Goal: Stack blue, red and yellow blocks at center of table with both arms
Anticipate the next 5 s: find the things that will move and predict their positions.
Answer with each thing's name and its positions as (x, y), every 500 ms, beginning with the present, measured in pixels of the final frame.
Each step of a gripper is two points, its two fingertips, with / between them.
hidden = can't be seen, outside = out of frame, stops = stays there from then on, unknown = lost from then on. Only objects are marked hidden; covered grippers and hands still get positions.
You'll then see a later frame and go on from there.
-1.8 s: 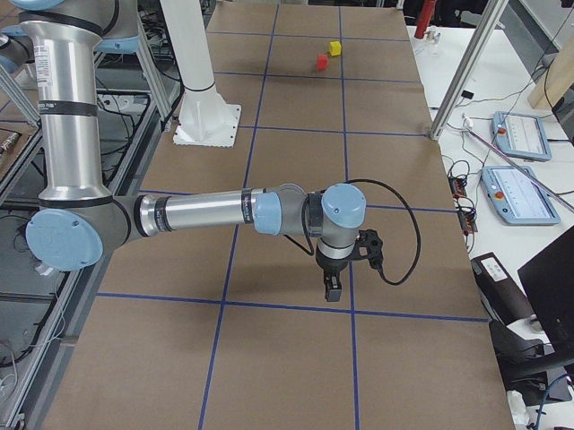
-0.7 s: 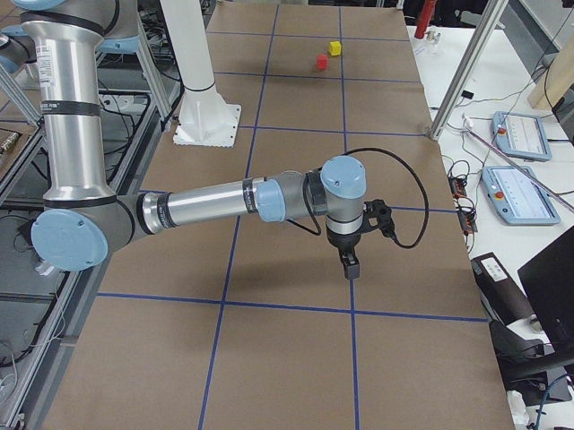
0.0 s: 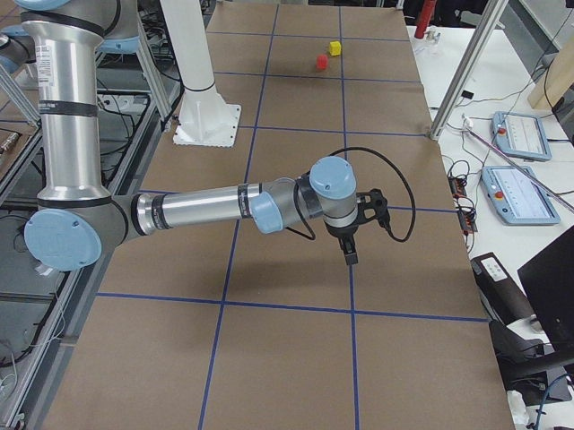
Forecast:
blue block: hidden hidden (286, 211) (286, 211) (286, 211) (288, 205) (299, 174) (312, 137) (316, 126) stops
robot's right gripper: (343, 221)/(350, 251) (333, 183)/(332, 206) (310, 182)/(306, 201) (295, 195)/(292, 214) (290, 207)/(288, 225) (290, 205)/(289, 216) (302, 172)/(302, 182) (317, 134)/(317, 143) (320, 120)/(320, 128) (317, 122)/(317, 129) (315, 118)/(315, 131)

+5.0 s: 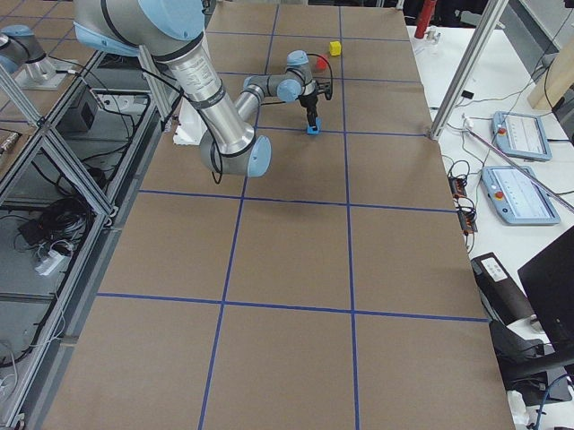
red block: (321, 62) (321, 62) (321, 62) (321, 62) (321, 62) (321, 62) (321, 62) (327, 60) (329, 71) (330, 87) (323, 106)
robot's left gripper: outside outside outside (332, 23)/(330, 30) (319, 51)/(317, 60) (318, 59)/(315, 68) (320, 64)/(318, 71) (322, 64)/(320, 69) (335, 67)/(332, 73) (328, 87)/(327, 94) (319, 109)/(318, 116)
robot's right gripper: (315, 118)/(315, 131) (336, 108)/(335, 122) (375, 119)/(378, 136) (391, 177)/(404, 199) (376, 214)/(392, 241) (375, 216)/(391, 243) (376, 216)/(392, 242) (376, 216)/(391, 243) (371, 225)/(384, 253) (366, 232)/(377, 261) (362, 238)/(372, 268)

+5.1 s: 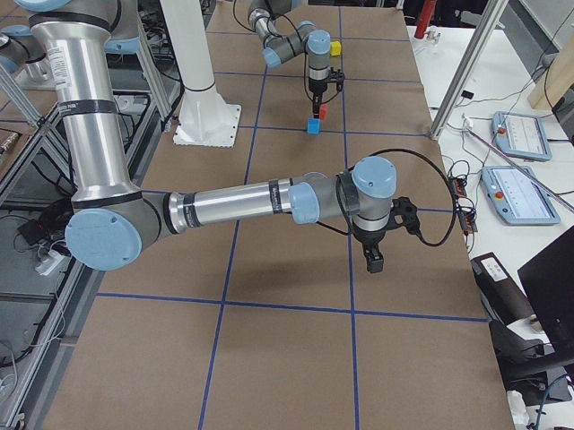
robot's left gripper: (317, 112)/(316, 119) (315, 114)/(313, 122) (314, 115)/(312, 123) (314, 116)/(313, 123) (315, 114)/(312, 124) (322, 98)/(318, 110) (338, 57)/(331, 68) (340, 31)/(335, 42) (336, 30)/(337, 40) (333, 39)/(335, 48) (332, 41)/(334, 49)
robot's right gripper: (362, 239)/(371, 268) (361, 239)/(371, 269) (362, 239)/(372, 268) (362, 239)/(372, 268) (363, 238)/(373, 268) (363, 238)/(373, 268) (363, 238)/(373, 267) (362, 239)/(372, 268) (358, 243)/(368, 272) (354, 247)/(362, 277) (353, 248)/(362, 278)

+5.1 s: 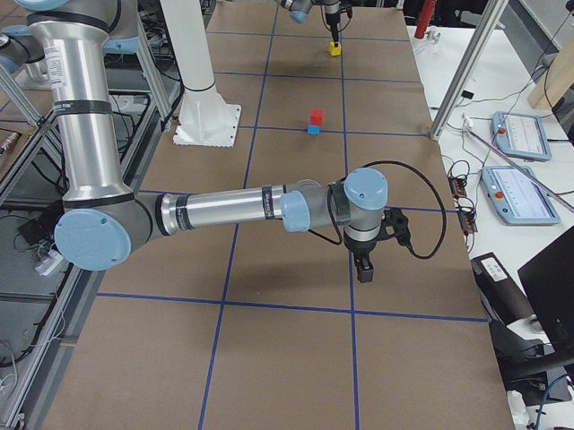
yellow block: (335, 48) (335, 48) (335, 48) (341, 51) (348, 55) (353, 61) (340, 79) (327, 96) (320, 107) stops
robot's left gripper: (332, 41)/(334, 50) (332, 43)/(335, 51) (333, 46)/(335, 54) (332, 52)/(333, 57) (342, 53)/(343, 58) (352, 66)/(353, 72) (336, 92)/(337, 99) (321, 105)/(321, 113) (319, 107)/(318, 115) stops

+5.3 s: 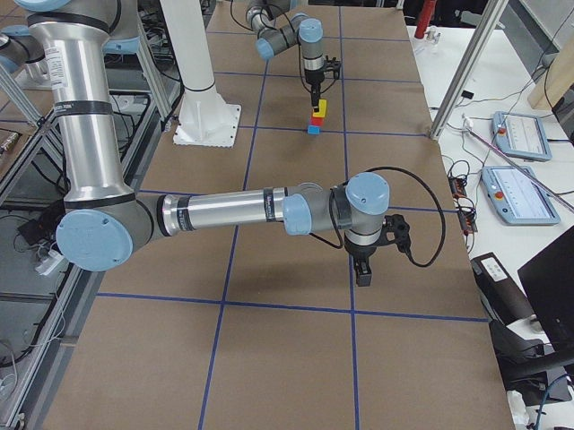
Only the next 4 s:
robot's left gripper: (317, 100)/(316, 112) (329, 51)/(326, 62) outside/(341, 9) outside outside outside stops
robot's right gripper: (354, 251)/(360, 281) (352, 253)/(358, 284) (349, 256)/(355, 286) (348, 256)/(354, 287) (347, 258)/(352, 289) (346, 259)/(351, 289) (347, 259)/(353, 289) (345, 256)/(348, 287) (332, 267)/(337, 298)

